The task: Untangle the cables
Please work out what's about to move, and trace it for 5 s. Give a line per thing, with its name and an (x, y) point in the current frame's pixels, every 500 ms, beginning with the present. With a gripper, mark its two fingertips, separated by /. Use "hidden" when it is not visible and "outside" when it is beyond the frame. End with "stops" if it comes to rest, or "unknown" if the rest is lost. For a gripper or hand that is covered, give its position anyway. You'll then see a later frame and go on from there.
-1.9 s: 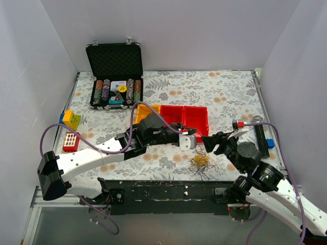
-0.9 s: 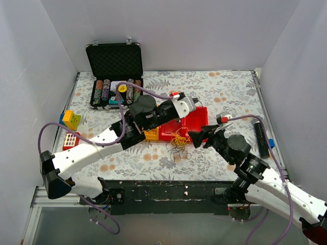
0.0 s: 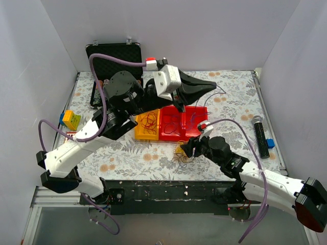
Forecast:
thin purple cable: (201, 110) (200, 102) (185, 101) (176, 103) (175, 104) (174, 107) (174, 112) (173, 118) (172, 123) stops
robot's left gripper: (217, 83)/(217, 85) (209, 63)/(210, 64) (181, 74)/(182, 75) (176, 80)/(177, 80) (173, 80)/(174, 81) (173, 86)/(174, 87) (176, 89)/(177, 90) (172, 100)/(173, 100) (171, 112)/(171, 112) (169, 111)/(176, 119) (165, 101)/(176, 115)
robot's right gripper: (181, 145)/(189, 141) (186, 156)/(193, 153) (186, 146)/(195, 143) (188, 148)/(198, 145) (190, 148)/(199, 146) (191, 150)/(201, 148) (192, 151)/(202, 149) (193, 150)/(202, 148) (193, 148)/(202, 146) (192, 148)/(202, 146) (190, 149)/(199, 147)

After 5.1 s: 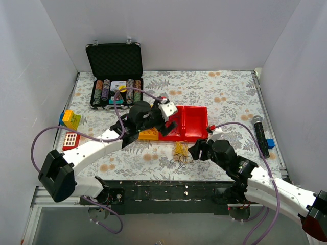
long yellow cable: (180, 149) (180, 149) (181, 149) (181, 149) (182, 149) (183, 149) (185, 154) (183, 160) (185, 152) (192, 141) (200, 120)
long yellow cable: (180, 150) (180, 150) (181, 150) (181, 150) (182, 150) (183, 150) (184, 155) (182, 162) (183, 155) (190, 148) (191, 142)
coiled yellow cable: (179, 150) (179, 150) (180, 150) (180, 150) (182, 150) (183, 151) (184, 155) (181, 162) (183, 155) (189, 149) (190, 142)
thin dark cable: (181, 160) (181, 160) (181, 160) (181, 160) (182, 160) (183, 161) (184, 165) (187, 168) (187, 166) (190, 161) (195, 152)
robot's left gripper: (169, 110)/(177, 126) (174, 140)/(176, 154) (175, 145)/(174, 152) (178, 149)/(177, 153) (180, 147)/(178, 151) (182, 147)/(182, 148) (186, 145)/(186, 146) (185, 138)/(185, 139) (188, 129)/(188, 130) (198, 124)/(199, 125) (208, 88)/(209, 89)
robot's right gripper: (189, 148)/(198, 146) (190, 149)/(199, 147) (190, 149)/(199, 147) (191, 149)/(200, 146) (191, 149)/(199, 147) (190, 150)/(198, 148) (190, 150)/(198, 148) (193, 141)/(203, 136) (187, 139)/(197, 132) (181, 141)/(190, 134) (182, 154)/(189, 150)

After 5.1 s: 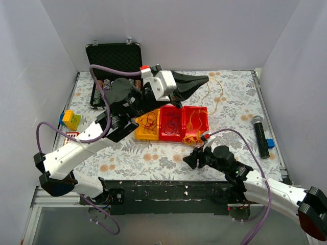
long yellow cable: (201, 113) (201, 89) (200, 95) (196, 104) (196, 98) (193, 84) (193, 74) (175, 58) (138, 48) (150, 53) (196, 92)
long yellow cable: (190, 140) (184, 152) (184, 153) (184, 153) (184, 153) (184, 153) (184, 154) (184, 154) (184, 151) (182, 152) (182, 155)
coiled yellow cable: (189, 140) (183, 153) (183, 153) (183, 153) (183, 153) (183, 153) (183, 154) (183, 154) (183, 151) (183, 151) (182, 155)
thin dark cable: (197, 150) (195, 151) (196, 153) (198, 156) (198, 156) (197, 157) (195, 156) (195, 156) (195, 158) (194, 157) (191, 164)
robot's left gripper: (209, 77)/(209, 78) (197, 42)/(198, 44) (197, 67)/(198, 68) (201, 77)/(202, 78) (199, 65)/(200, 67) (192, 39)/(193, 41) (182, 23)/(184, 25) outside outside (132, 12)/(135, 14) (202, 66)/(203, 67)
robot's right gripper: (183, 158)/(190, 154) (187, 165)/(193, 161) (190, 147)/(198, 141) (184, 138)/(194, 129) (181, 137)/(187, 132) (184, 152)/(188, 151) (189, 160)/(189, 160) (190, 162)/(190, 162) (187, 160)/(187, 160) (189, 162)/(189, 162) (191, 160)/(191, 160)

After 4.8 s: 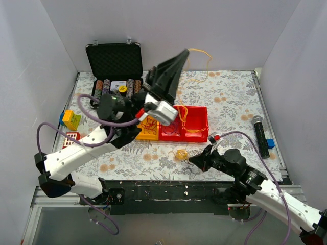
long yellow cable: (193, 89) (201, 96) (197, 106) (197, 115) (195, 121) (194, 123) (193, 125) stops
robot's left gripper: (189, 50)/(190, 51) (201, 65)/(202, 66) (199, 76)/(200, 77) (201, 87)/(202, 87) (199, 104)/(200, 105) (203, 101)/(204, 102) (206, 105)/(207, 105) (196, 106)/(197, 107) (196, 113)/(197, 115) (194, 101)/(206, 115) (187, 91)/(200, 107)
robot's right gripper: (189, 158)/(189, 158) (192, 163)/(192, 163) (192, 165)/(192, 165) (193, 164)/(193, 164) (193, 164)/(193, 164) (193, 164)/(193, 164) (193, 163)/(193, 163) (194, 163)/(194, 163) (194, 162)/(194, 162) (194, 162)/(194, 162) (194, 158)/(194, 158)

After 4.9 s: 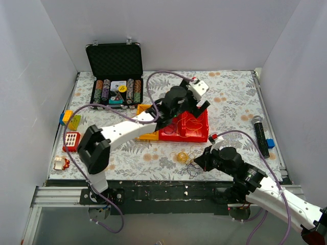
long yellow cable: (182, 157) (182, 156) (182, 155) (185, 150) (186, 145) (189, 138) (192, 117) (197, 113) (196, 115) (196, 117) (200, 118)
coiled yellow cable: (182, 157) (182, 156) (182, 155) (186, 155) (184, 152) (180, 150) (179, 160) stops
thin dark cable: (190, 166) (189, 166) (187, 165) (191, 161) (194, 154) (192, 153) (191, 162) (191, 162) (192, 160) stops
robot's left gripper: (192, 90)/(205, 105) (187, 126)/(189, 145) (191, 136)/(190, 151) (196, 135)/(196, 136) (195, 133)/(195, 134) (201, 128)/(200, 129) (206, 98)/(206, 100) (207, 91)/(208, 93) (201, 99)/(202, 100) (199, 101)/(200, 101) (208, 99)/(208, 100)
robot's right gripper: (194, 160)/(194, 160) (192, 157)/(192, 157) (187, 155)/(187, 155) (189, 153)/(191, 151) (188, 143)/(192, 140) (183, 142)/(185, 139) (186, 159)/(189, 157) (189, 161)/(196, 158) (196, 158)/(201, 156) stops

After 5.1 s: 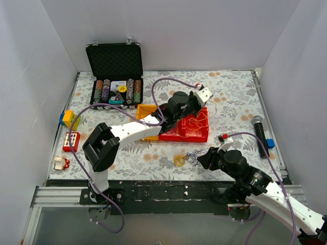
robot's left gripper: (205, 101)/(206, 101) (195, 106)/(196, 107) (190, 102)/(199, 114) (176, 104)/(186, 117) (180, 117)/(186, 125) (180, 118)/(183, 123) (179, 118)/(184, 125) (181, 122)/(183, 124) (182, 120)/(184, 122) (189, 112)/(194, 119) (178, 118)/(184, 125)

